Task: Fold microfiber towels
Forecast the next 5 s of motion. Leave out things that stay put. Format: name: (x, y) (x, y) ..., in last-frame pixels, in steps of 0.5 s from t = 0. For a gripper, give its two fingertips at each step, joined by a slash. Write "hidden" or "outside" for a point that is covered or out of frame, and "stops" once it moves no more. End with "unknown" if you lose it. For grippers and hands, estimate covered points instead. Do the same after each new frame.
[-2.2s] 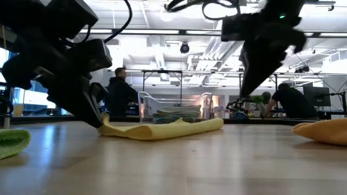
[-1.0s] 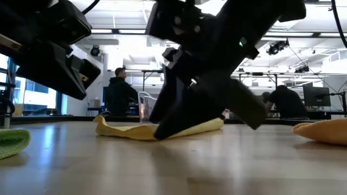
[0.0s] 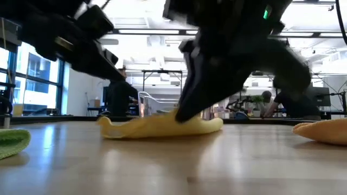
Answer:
yellow microfiber towel: (161, 126) (176, 116) (192, 106) (196, 110) (199, 114) (202, 117) (203, 120) (203, 123) (204, 123) (208, 126) (210, 126)
robot's left gripper: (124, 82)/(124, 82) (161, 100)/(161, 100) (157, 92)/(157, 92) (152, 89)/(152, 89) (148, 91)/(148, 91) (148, 91)/(148, 91) (147, 94)/(147, 94) (147, 94)/(147, 94) (145, 97)/(145, 97) (150, 93)/(150, 93) (158, 91)/(158, 88)
robot's right gripper: (180, 120)/(180, 120) (195, 70)/(195, 70) (208, 72)/(208, 72) (211, 87)/(211, 87) (202, 88)/(202, 88) (208, 102)/(208, 102) (212, 109)/(212, 109) (213, 101)/(219, 97) (205, 126)/(206, 126) (218, 115)/(218, 116) (212, 111)/(219, 114)

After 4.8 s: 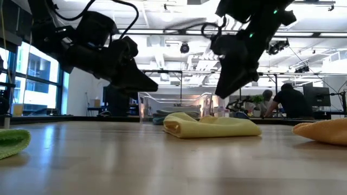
robot's left gripper: (157, 90)/(157, 88) (156, 94)/(156, 92) (156, 102)/(156, 102) (166, 128)/(166, 128) stops
robot's right gripper: (217, 96)/(221, 98) (208, 119)/(215, 120) (205, 116)/(205, 116) (206, 106)/(207, 106) (210, 111)/(215, 114) (205, 114)/(206, 114) (207, 113)/(210, 113) (202, 117)/(203, 118) (202, 99)/(202, 100) (203, 105)/(203, 105) (204, 106)/(204, 106)

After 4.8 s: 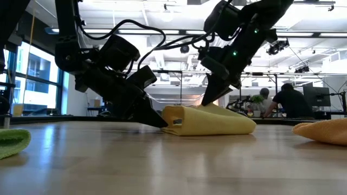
yellow microfiber towel: (208, 121) (202, 123) (201, 123) (199, 123) (196, 123) (178, 123) (180, 123) (180, 124) (178, 124) (175, 124) (175, 125)
robot's left gripper: (166, 130)/(166, 130) (164, 126)/(164, 127) (147, 112)/(145, 111) (163, 124)/(163, 124) (167, 121)/(167, 121) (151, 121)/(151, 121) (145, 110)/(145, 110) (167, 115)/(167, 115) (156, 126)/(156, 126) (160, 112)/(160, 112) (154, 128)/(154, 128)
robot's right gripper: (203, 105)/(203, 105) (204, 118)/(204, 118) (203, 120)/(203, 120) (200, 118)/(200, 118) (201, 118)/(201, 118) (202, 119)/(202, 119) (201, 114)/(203, 114) (196, 113)/(198, 114) (196, 117)/(196, 117) (168, 120)/(169, 121) (188, 125)/(188, 125)

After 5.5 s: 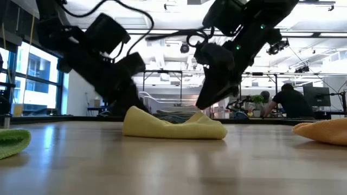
yellow microfiber towel: (174, 127) (184, 125) (185, 124) (198, 125) (198, 125) (198, 125) (198, 125) (198, 122) (202, 114) (202, 111) (199, 107)
robot's left gripper: (153, 119)/(153, 119) (145, 111)/(145, 111) (145, 128)/(145, 128) (148, 133)/(148, 133) (163, 108)/(164, 107) (180, 118)/(182, 113) (188, 130)/(188, 128) (189, 120)/(189, 120) (194, 99)/(194, 99) (194, 92)/(194, 92) (188, 90)/(189, 93)
robot's right gripper: (197, 106)/(200, 108) (195, 126)/(195, 126) (188, 105)/(189, 106) (204, 115)/(204, 116) (234, 104)/(234, 104) (241, 109)/(250, 116) (239, 107)/(248, 115) (245, 114)/(253, 120) (223, 91)/(223, 100) (211, 101)/(207, 107) (203, 111)/(203, 112)

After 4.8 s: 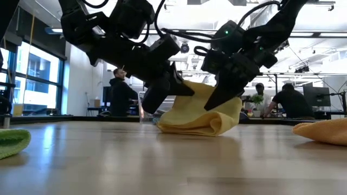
yellow microfiber towel: (201, 110) (197, 103) (175, 94) (165, 92) (165, 97) (167, 98) (176, 104) (177, 103) (176, 104) (174, 99) (171, 89)
robot's left gripper: (193, 92)/(193, 92) (162, 85)/(163, 87) (133, 83)/(134, 84) (132, 84)/(134, 85) (133, 83)/(134, 84) (132, 85)/(134, 85) stops
robot's right gripper: (206, 109)/(203, 113) (199, 99)/(199, 99) (175, 69)/(175, 69) (165, 83)/(165, 83) (167, 92)/(167, 92) (166, 91)/(166, 91) (177, 101)/(183, 104) (174, 95)/(180, 97) (180, 99)/(181, 100) (172, 85)/(172, 85) (171, 69)/(171, 69)

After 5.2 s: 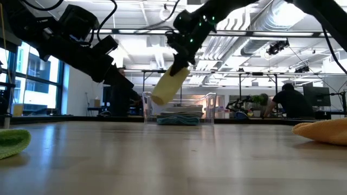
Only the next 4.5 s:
yellow microfiber towel: (170, 86) (171, 91) (173, 97) (170, 94) (158, 76) (149, 63) (147, 70) (145, 76) (145, 77) (146, 75)
robot's left gripper: (132, 86)/(133, 86) (131, 87)/(132, 88) (130, 89)/(131, 90) (130, 89)/(131, 90) (137, 63)/(140, 68) (134, 42)/(139, 53) (130, 41)/(133, 50) (132, 56)/(132, 56) (142, 69)/(142, 69) (135, 72)/(135, 72)
robot's right gripper: (171, 75)/(171, 75) (172, 84)/(172, 84) (170, 90)/(170, 90) (176, 91)/(176, 92) (160, 59)/(161, 59) (151, 38)/(151, 38) (148, 32)/(148, 32) (158, 41)/(160, 48) (170, 53)/(171, 55) (159, 46)/(162, 46)

